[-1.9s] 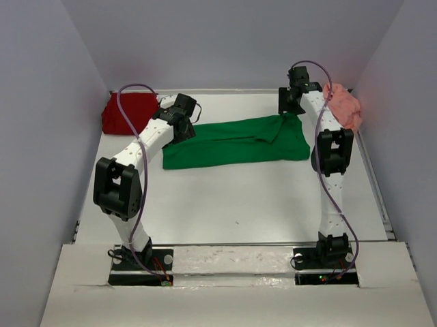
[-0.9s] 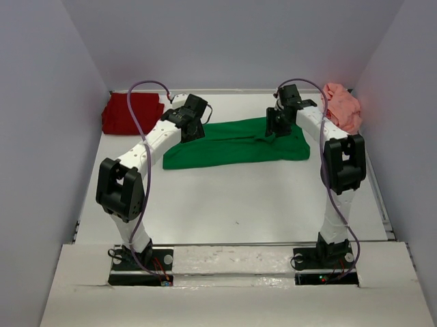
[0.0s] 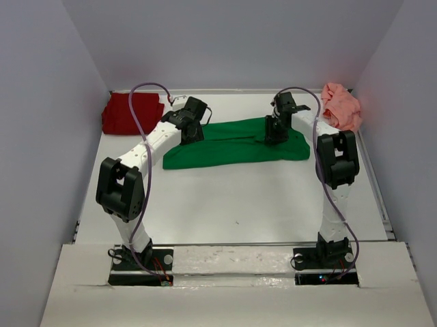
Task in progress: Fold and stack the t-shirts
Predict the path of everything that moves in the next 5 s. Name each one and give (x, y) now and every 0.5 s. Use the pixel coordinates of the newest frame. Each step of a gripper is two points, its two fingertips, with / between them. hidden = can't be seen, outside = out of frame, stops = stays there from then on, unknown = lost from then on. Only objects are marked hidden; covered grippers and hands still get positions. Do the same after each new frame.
green t-shirt: (238, 142) (236, 142) (236, 142) (236, 140) (236, 140) (236, 140) (235, 140) (234, 140) (234, 141) (241, 157) (256, 170)
robot's left gripper: (174, 143)/(193, 139) (175, 145)/(193, 141) (175, 146)/(194, 142) (175, 148)/(193, 145) (175, 148)/(193, 145) (173, 146)/(190, 142) (177, 137)/(177, 137) (180, 145)/(180, 145) (185, 152)/(185, 152) (217, 192)/(217, 192) (269, 226)/(269, 226)
robot's right gripper: (265, 143)/(272, 143) (265, 143)/(265, 143) (263, 135)/(263, 135) (256, 120)/(256, 120) (248, 125)/(261, 121) (260, 125)/(275, 121) (284, 123)/(284, 123) (283, 136)/(283, 136) (283, 135)/(283, 135) (277, 122)/(277, 122) (272, 122)/(272, 122)

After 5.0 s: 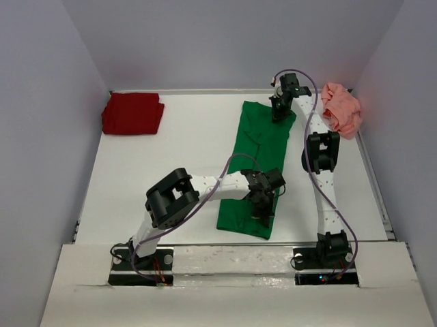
green t-shirt: (256, 170) (255, 169) (255, 169) (255, 169) (255, 169) (255, 169) (253, 168) (251, 168) (242, 169) stops
robot's left gripper: (269, 226)/(269, 226) (269, 201)/(269, 201) (241, 138)/(241, 138) (257, 133)/(257, 133) (255, 128)/(255, 128) (244, 131)/(244, 131) (236, 130)/(236, 130) (229, 133)/(229, 133) (215, 135)/(215, 135) (210, 134)/(215, 133) (224, 120)/(231, 119)
robot's right gripper: (272, 122)/(272, 122) (273, 117)/(273, 117) (283, 102)/(283, 102) (283, 127)/(283, 127) (279, 144)/(279, 144) (279, 143)/(279, 143) (279, 143)/(279, 143) (279, 145)/(279, 145) (277, 147)/(277, 147) stops

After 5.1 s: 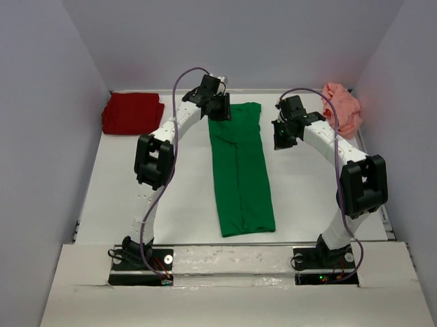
robot's left gripper: (225, 120)/(232, 120) (227, 132)/(233, 132) (226, 134)/(233, 134) (227, 134)/(233, 134) (228, 134)/(229, 134) (224, 140)/(224, 140) (223, 142)/(226, 142) (207, 147)/(226, 146) (215, 108)/(223, 107) (213, 128)/(221, 128) (212, 129)/(220, 128)

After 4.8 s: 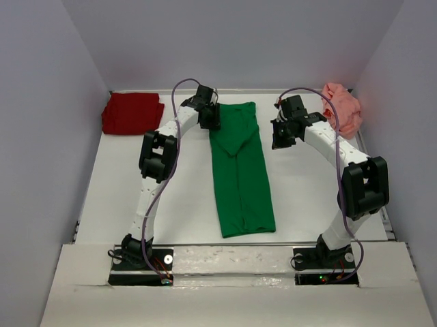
robot's left gripper: (213, 129)/(221, 128) (209, 126)/(217, 126) (211, 124)/(219, 124) (212, 127)/(220, 126) (212, 129)/(220, 128) (215, 130)/(217, 130) (216, 131)/(218, 131) (216, 130)/(216, 130) (211, 125)/(211, 125) (207, 124)/(216, 124) (213, 125)/(220, 125)

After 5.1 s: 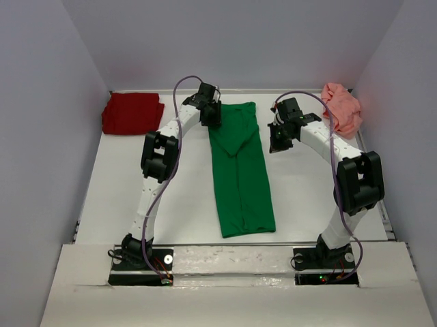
robot's left gripper: (214, 126)/(221, 125) (218, 126)/(219, 125) (216, 125)/(216, 125) (209, 114)/(209, 114) (211, 110)/(214, 110) (213, 125)/(216, 125) (213, 125)/(219, 125) (211, 122)/(220, 122) (213, 123)/(221, 123) (216, 124)/(224, 125) (216, 126)/(224, 127)

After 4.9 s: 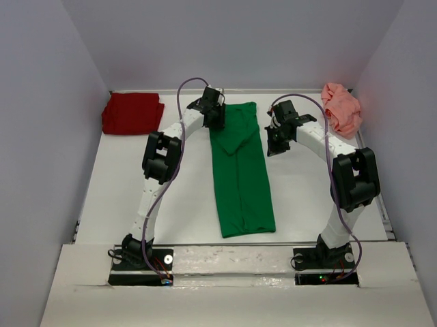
green t-shirt: (240, 170) (240, 170) (239, 168) (239, 168) (239, 168) (239, 168) (239, 168) (239, 168) (239, 168) (235, 168) (230, 164)
robot's left gripper: (217, 127)/(224, 127) (219, 126)/(219, 126) (217, 124)/(217, 124) (218, 106)/(218, 106) (203, 119)/(215, 119) (192, 114)/(212, 112) (194, 125)/(215, 122) (205, 174)/(223, 172) (220, 185)/(220, 185) (219, 170)/(219, 170) (216, 173)/(216, 173)
robot's right gripper: (267, 155)/(267, 155) (267, 155)/(267, 155) (267, 156)/(267, 156) (267, 157)/(267, 157) (267, 157)/(267, 157) (266, 157)/(266, 157) (273, 161)/(273, 161) (274, 180)/(275, 180) (259, 195)/(259, 195) (246, 200)/(246, 200) (234, 193)/(234, 193)

